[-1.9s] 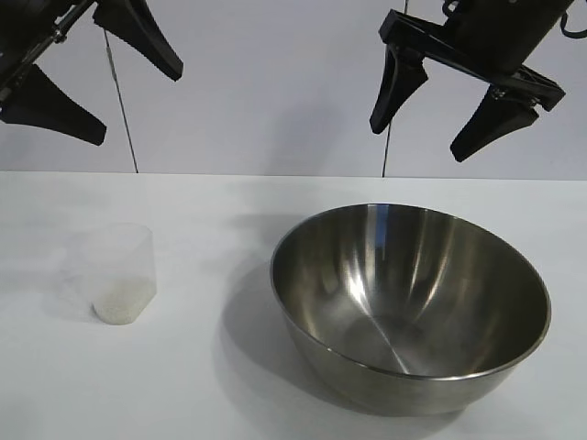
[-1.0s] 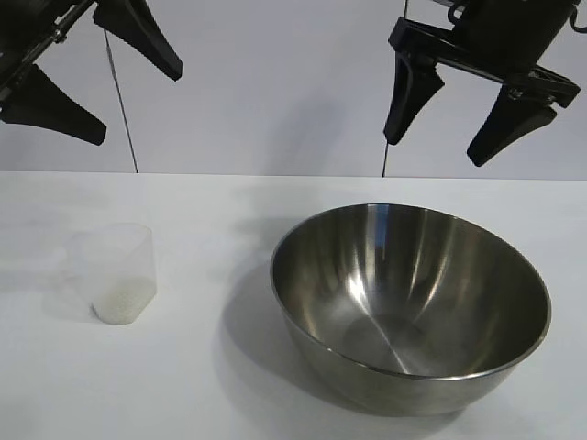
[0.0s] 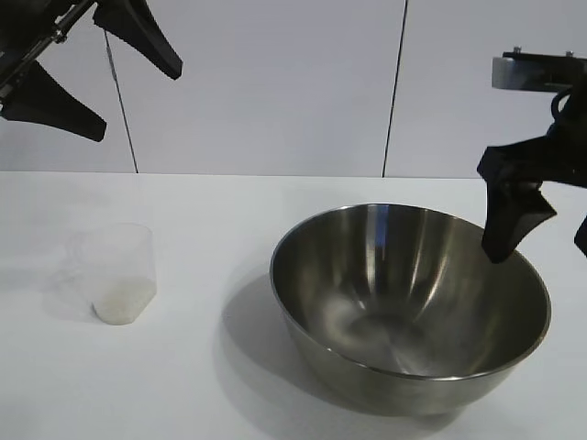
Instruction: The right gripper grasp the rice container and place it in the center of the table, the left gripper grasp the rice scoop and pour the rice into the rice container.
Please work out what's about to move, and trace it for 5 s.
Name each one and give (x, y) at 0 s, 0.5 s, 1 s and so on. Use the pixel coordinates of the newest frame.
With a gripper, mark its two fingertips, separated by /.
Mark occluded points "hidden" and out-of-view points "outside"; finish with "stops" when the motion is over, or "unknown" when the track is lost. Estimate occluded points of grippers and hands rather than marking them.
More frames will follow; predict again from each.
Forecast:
stainless steel bowl: (410, 308) (410, 308) (411, 306) (429, 283) (447, 259) (408, 250) (336, 254) (303, 263) (306, 268) (309, 273) (310, 274)
robot's right gripper: (516, 258)/(577, 258) (488, 309)/(546, 313) (501, 328)/(520, 330) (493, 320)/(494, 320) (539, 286)/(539, 287) (497, 241)/(498, 241) (418, 252)/(418, 252) (393, 262)/(393, 263) (380, 258)/(413, 264) (379, 169)/(428, 179) (445, 101)/(496, 122)

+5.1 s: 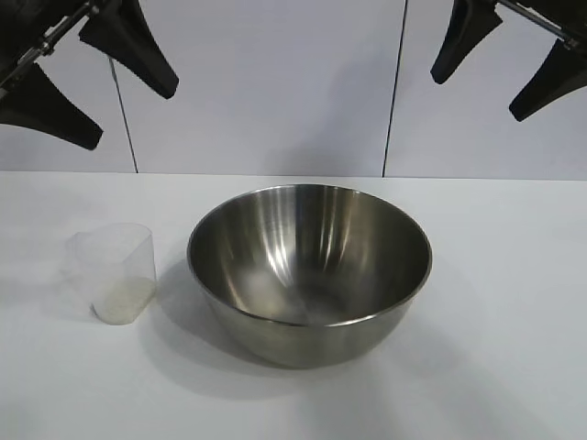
robot's left gripper: (109, 137)/(155, 106) (48, 46)/(94, 41) (18, 50)/(60, 63) (1, 59)/(45, 76) outside/(17, 64) outside outside (31, 20)/(70, 24) (40, 61)/(78, 55) (48, 75)/(85, 65) (44, 80)/(97, 67)
robot's right gripper: (455, 92)/(505, 115) (456, 93)/(506, 116) (455, 91)/(505, 114) (455, 91)/(505, 114) (456, 92)/(506, 114) (454, 103)/(504, 125) (454, 104)/(504, 125) (453, 113)/(502, 133) stops

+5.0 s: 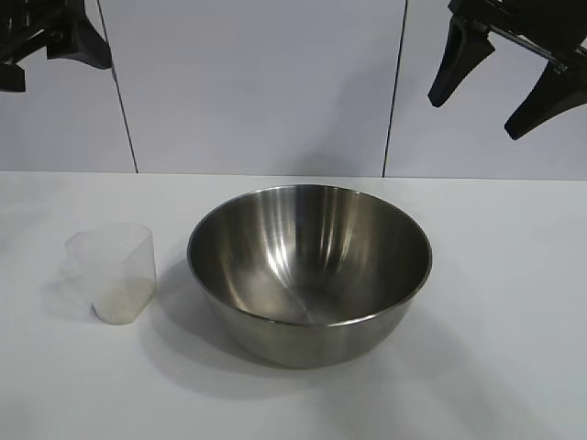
robot's left gripper: (44, 80)/(97, 67) (34, 115)/(89, 105) (31, 113)/(86, 104) (30, 112)/(86, 104) (30, 112)/(86, 105) (29, 111)/(85, 104) (25, 107)/(81, 100) (25, 108)/(81, 104) (51, 105)/(97, 99) (2, 149)/(50, 150) outside/(27, 259)

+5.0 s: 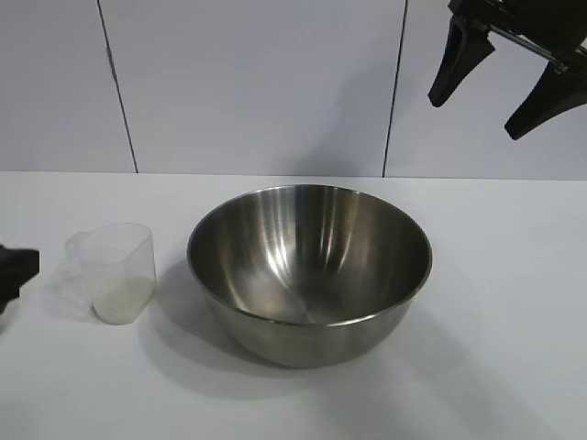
clear plastic rice scoop: (116, 271) (116, 271) (116, 271) (116, 271) (116, 271) (116, 271) (116, 271) (125, 265) (112, 262) (115, 260) (127, 245)
robot's left gripper: outside/(27, 272) outside/(35, 306) outside/(36, 285) (2, 257)/(48, 261) (11, 257)/(56, 263) (19, 305)/(63, 312) (40, 272)/(82, 279) (54, 249)/(95, 255) (65, 250)/(86, 253) (88, 254)/(89, 254) (100, 243)/(101, 243)

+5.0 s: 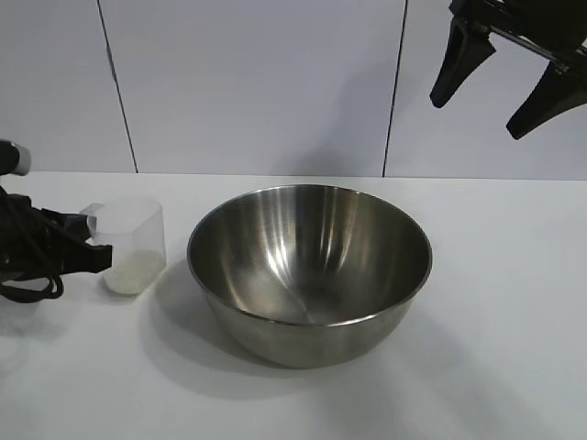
clear plastic rice scoop: (128, 244) (140, 205) (158, 150) (197, 140) (214, 146) (239, 143) (248, 166) (256, 174) (278, 181) (301, 187) (294, 186)
robot's left gripper: (100, 237)/(101, 238) (109, 198)/(110, 199) (126, 128)/(126, 128) (179, 112)/(180, 112) (201, 114)/(201, 115) (238, 100)/(238, 101) (261, 128)/(261, 129) (283, 135)/(283, 136) (289, 138)/(288, 139) (342, 142)/(342, 143) (343, 152)/(343, 153)

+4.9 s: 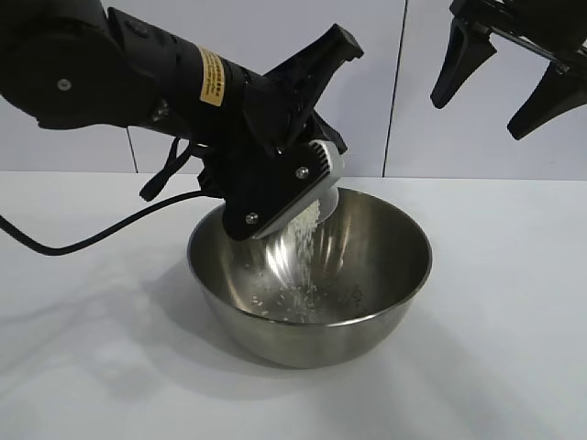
clear plastic rice scoop: (295, 186) (288, 185) (287, 186) (296, 172) (306, 58) (264, 11) (211, 14) (135, 115) (128, 196) (124, 238) (135, 248)
robot's left gripper: (344, 152)/(343, 153) (339, 157)/(339, 157) (339, 157)/(339, 157) (347, 146)/(346, 147) (307, 1)/(307, 2) outside outside (96, 94)/(97, 94) (87, 190)/(88, 190) (91, 225)/(92, 225) (108, 235)/(109, 236)

